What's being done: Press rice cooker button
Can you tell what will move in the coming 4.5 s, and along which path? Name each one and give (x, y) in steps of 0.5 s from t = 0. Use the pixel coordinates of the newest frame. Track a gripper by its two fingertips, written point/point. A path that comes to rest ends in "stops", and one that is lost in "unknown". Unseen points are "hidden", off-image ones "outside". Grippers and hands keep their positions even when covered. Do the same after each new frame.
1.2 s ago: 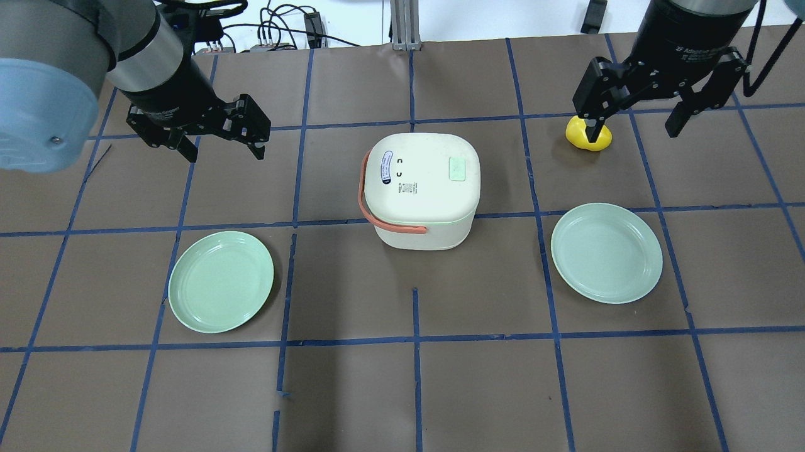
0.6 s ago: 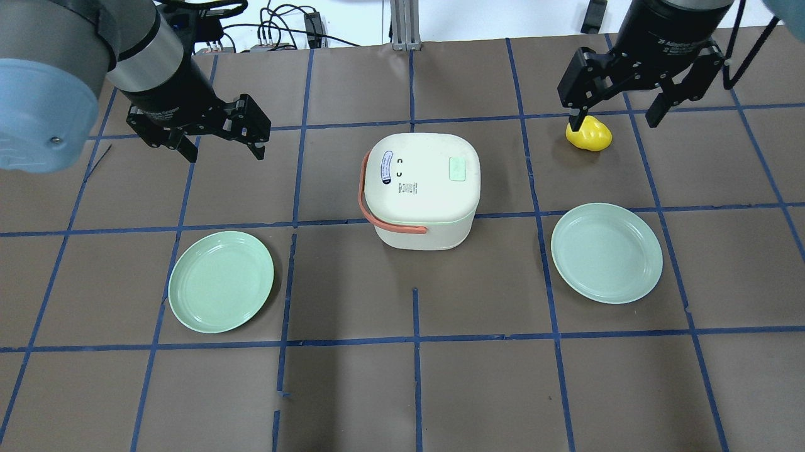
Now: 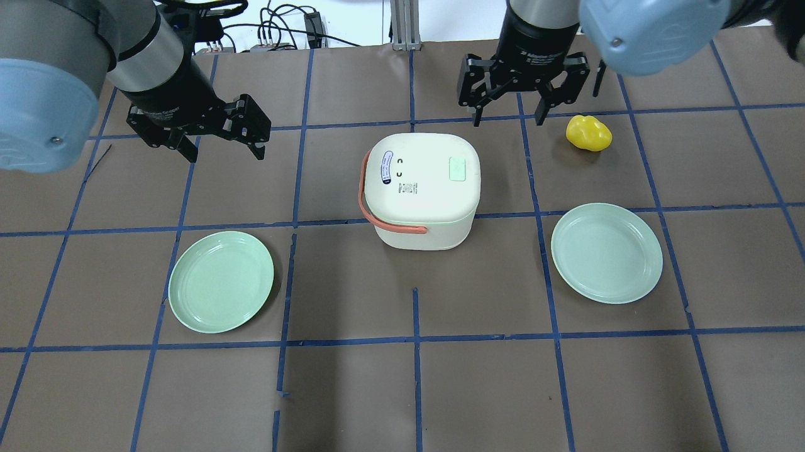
robot's right gripper: (477, 121)/(537, 120) (465, 137)/(494, 138) (469, 150)/(469, 150) (466, 157)/(466, 157) (457, 156)/(457, 156) (457, 163)/(457, 163) (456, 164)/(456, 164) (459, 153)/(461, 153) (482, 84)/(523, 84) (549, 95)/(618, 84)

